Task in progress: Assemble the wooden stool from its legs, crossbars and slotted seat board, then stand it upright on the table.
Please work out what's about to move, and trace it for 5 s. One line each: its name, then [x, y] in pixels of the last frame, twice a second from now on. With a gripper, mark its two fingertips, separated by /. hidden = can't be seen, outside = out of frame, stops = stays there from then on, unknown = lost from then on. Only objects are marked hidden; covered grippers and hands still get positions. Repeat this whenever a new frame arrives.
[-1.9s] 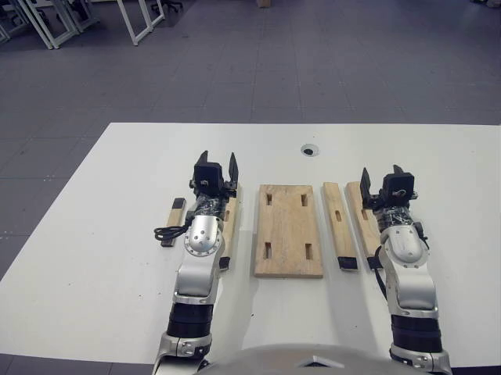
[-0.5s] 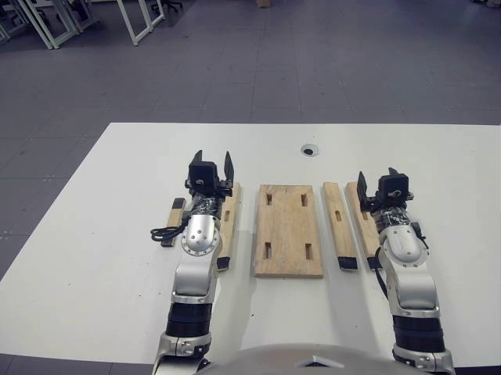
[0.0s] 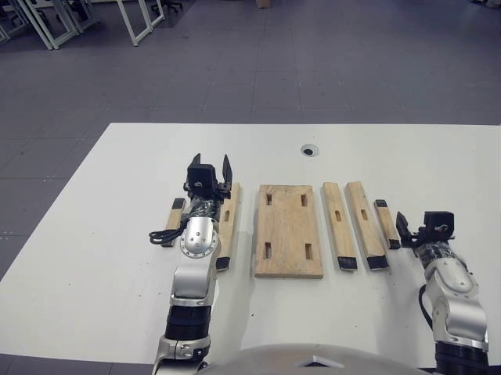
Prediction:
short wooden crossbar: [387, 224] [385, 227] [385, 227] [345, 199] [304, 170] [293, 170] [289, 181] [212, 170] [190, 175] [187, 186] [189, 192]
left gripper: [200, 153]/[226, 154] [199, 156]/[225, 157] [199, 156]/[225, 157] [242, 152]/[262, 150] [285, 147]/[298, 143] [287, 152]/[297, 148] [276, 165]/[284, 163] [204, 155]/[213, 155] [184, 161]/[193, 160] [181, 171]/[190, 171] [182, 177]/[190, 177]
right gripper: [398, 212]/[429, 214] [377, 230]/[402, 227] [380, 234]/[398, 233] [346, 210]/[359, 202] [311, 185]/[321, 171] [302, 187]/[311, 171] [301, 193]/[311, 175] [329, 178]/[344, 166] [334, 178]/[350, 168] [332, 184]/[348, 173] [332, 186]/[348, 175]

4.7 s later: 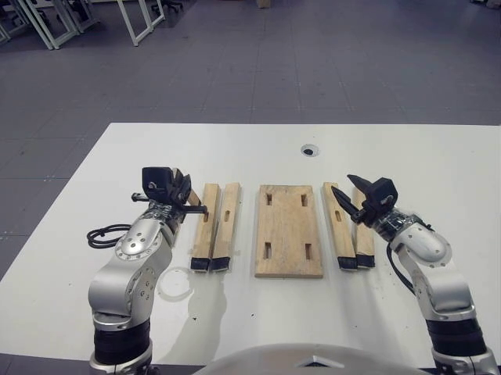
short wooden crossbar: [186, 190] [190, 193] [194, 196] [193, 199] [188, 200] [182, 201] [183, 208] [183, 204] [183, 199] [182, 195] [182, 195]
wooden stool leg: [206, 227] [208, 227] [209, 227] [205, 226] [198, 225] [192, 227] [192, 233] [193, 229] [194, 225] [195, 221] [195, 221]
left gripper: [180, 175]/[189, 175] [183, 178]/[192, 178] [186, 182]/[195, 182] [187, 184]/[195, 184] [186, 185]/[195, 186] [176, 185]/[186, 188] [179, 193]/[189, 198] [181, 175]/[190, 179] [183, 157]/[191, 160] [186, 139]/[192, 141] [168, 112]/[181, 113]

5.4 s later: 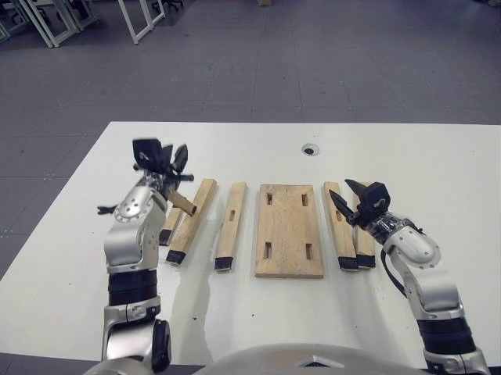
slotted wooden seat board: [287, 230] [287, 230] [287, 230] [287, 230] [287, 230] [287, 230] [287, 230] [287, 230] [287, 230] [285, 229] [274, 228]
short wooden crossbar: [177, 198] [183, 197] [182, 197] [227, 139] [271, 80] [302, 68] [317, 85] [322, 103] [341, 114] [341, 119] [328, 131]
wooden stool leg: [192, 221] [193, 223] [193, 223] [246, 169] [300, 115] [334, 105] [348, 124] [355, 141] [374, 147] [372, 148] [362, 154]
left gripper: [171, 145]/[186, 145] [165, 100]/[189, 108] [174, 227]/[195, 233] [222, 185]/[237, 189] [270, 143]/[280, 145] [293, 135]/[300, 137] [297, 153]/[305, 156] [292, 160]/[298, 166] [249, 166]/[260, 184] [255, 225]/[265, 252] [245, 223]/[251, 241]
right gripper: [329, 189]/[344, 180] [330, 195]/[345, 184] [331, 198]/[347, 187] [329, 188]/[345, 180] [327, 178]/[344, 173] [331, 152]/[334, 147] [326, 136]/[324, 138] [325, 142]/[320, 144] [341, 152]/[339, 151] [336, 154]/[341, 152] [325, 165]/[333, 158]

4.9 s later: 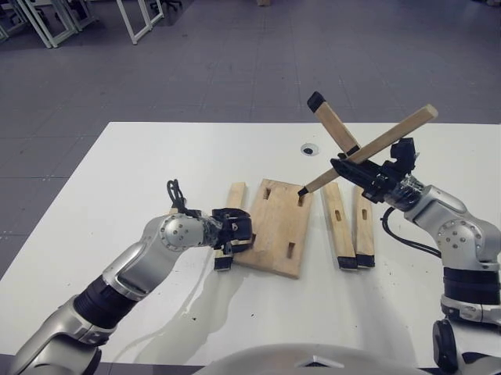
slotted wooden seat board: [277, 228] [261, 228] [261, 228] [264, 221] [267, 213] [269, 207] stops
short wooden crossbar: [335, 125] [301, 153] [287, 158] [292, 153] [297, 148] [301, 145] [299, 145] stops
wooden stool leg: [369, 150] [335, 169] [321, 166] [324, 162] [328, 158] [330, 155] [330, 155] [330, 155] [330, 155] [328, 157] [326, 158]
wooden stool leg: [230, 227] [214, 223] [214, 223] [212, 220] [209, 218] [207, 216] [207, 216] [207, 216] [207, 216] [201, 216] [200, 216]
left gripper: [249, 224]/[255, 243] [229, 216]/[235, 234] [230, 216]/[236, 233] [239, 191]/[247, 212] [248, 167]/[259, 192] [254, 150]/[267, 178] [249, 160]/[261, 187] [247, 183]/[255, 209] [249, 187]/[257, 213] [251, 189]/[261, 214] [210, 165]/[229, 186]
right gripper: [330, 160]/[338, 155] [306, 184]/[313, 173] [297, 184]/[305, 173] [299, 179]/[308, 169] [302, 174]/[312, 166] [304, 173]/[314, 166] [356, 116]/[380, 109] [329, 28]/[359, 27] outside outside [362, 227]/[390, 225]

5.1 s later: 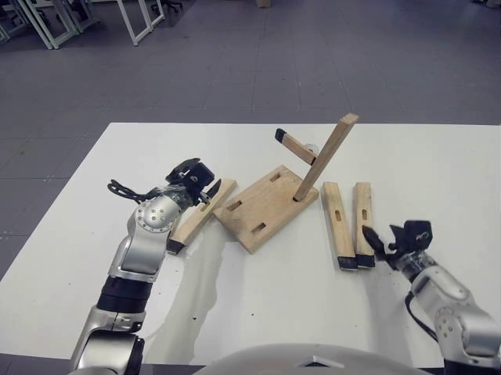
slotted wooden seat board: [266, 209] [266, 209] [275, 210] [283, 211] [284, 211] [293, 211] [311, 209] stops
wooden stool leg: [326, 158] [326, 158] [329, 151] [331, 146] [332, 145] [333, 142] [333, 133] stops
wooden stool leg: [340, 226] [338, 226] [338, 226] [337, 226] [338, 226] [338, 226] [355, 223] stops
wooden stool leg: [363, 224] [365, 220] [366, 220] [366, 220] [375, 201] [419, 105] [337, 79] [296, 103] [275, 125] [274, 140] [211, 107]
left gripper: [200, 159]/[221, 179] [195, 179]/[214, 198] [211, 195]/[229, 217] [223, 209]/[240, 233] [226, 209]/[244, 233] [241, 213]/[258, 240] [287, 186]/[306, 209] [288, 138]/[301, 141] [289, 129]/[301, 128] [284, 135]/[295, 134] [223, 102]/[233, 100]
right gripper: [362, 227]/[390, 225] [365, 240]/[393, 233] [377, 219]/[394, 215] [382, 209]/[393, 206] [372, 223]/[397, 217] [409, 145]/[438, 144] [342, 127]/[369, 123] [332, 167]/[345, 158] [322, 188]/[332, 173] [322, 196]/[329, 179] [324, 210]/[332, 190]

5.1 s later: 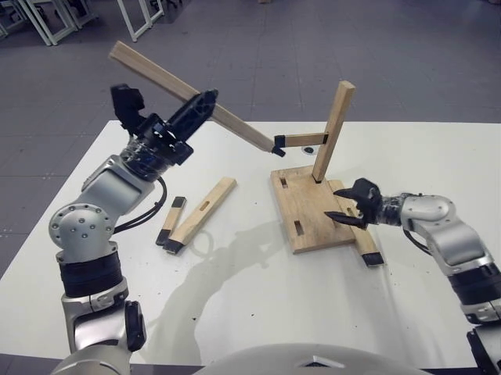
slotted wooden seat board: [311, 209] [311, 209] [320, 226] [319, 235] [318, 236] [317, 237] [315, 238] [314, 236] [313, 232] [317, 232] [327, 234]
short wooden crossbar: [301, 141] [301, 141] [304, 158] [298, 166] [297, 167] [294, 168] [291, 169] [289, 168] [288, 166] [292, 168] [301, 170]
wooden stool leg: [333, 133] [333, 133] [336, 146] [329, 152] [327, 153] [323, 154] [321, 154] [318, 153] [316, 151] [321, 151] [332, 152]
wooden stool leg: [355, 223] [355, 223] [359, 223] [359, 223] [359, 223] [359, 223] [359, 223] [359, 223] [359, 223] [362, 222] [367, 222]
wooden stool leg: [196, 98] [214, 126] [239, 157] [246, 176] [252, 177] [250, 177] [253, 177] [256, 175] [257, 173] [263, 174] [275, 175]
left gripper: [207, 94]/[218, 91] [227, 122]/[236, 121] [252, 153]/[262, 161] [257, 171]/[267, 181] [262, 172]/[271, 182] [261, 173]/[269, 183] [263, 175]/[272, 185] [266, 173]/[275, 184] [267, 171]/[275, 182] [272, 173]/[281, 184] [284, 174]/[293, 185]
right gripper: [324, 213]/[333, 193] [337, 223]/[344, 202] [339, 226]/[350, 240] [337, 232]/[351, 249] [337, 233]/[351, 249] [336, 232]/[350, 249] [336, 231]/[349, 249] [335, 228]/[348, 246] [327, 202]/[339, 199] [308, 164]/[318, 138] [283, 155]/[288, 141]

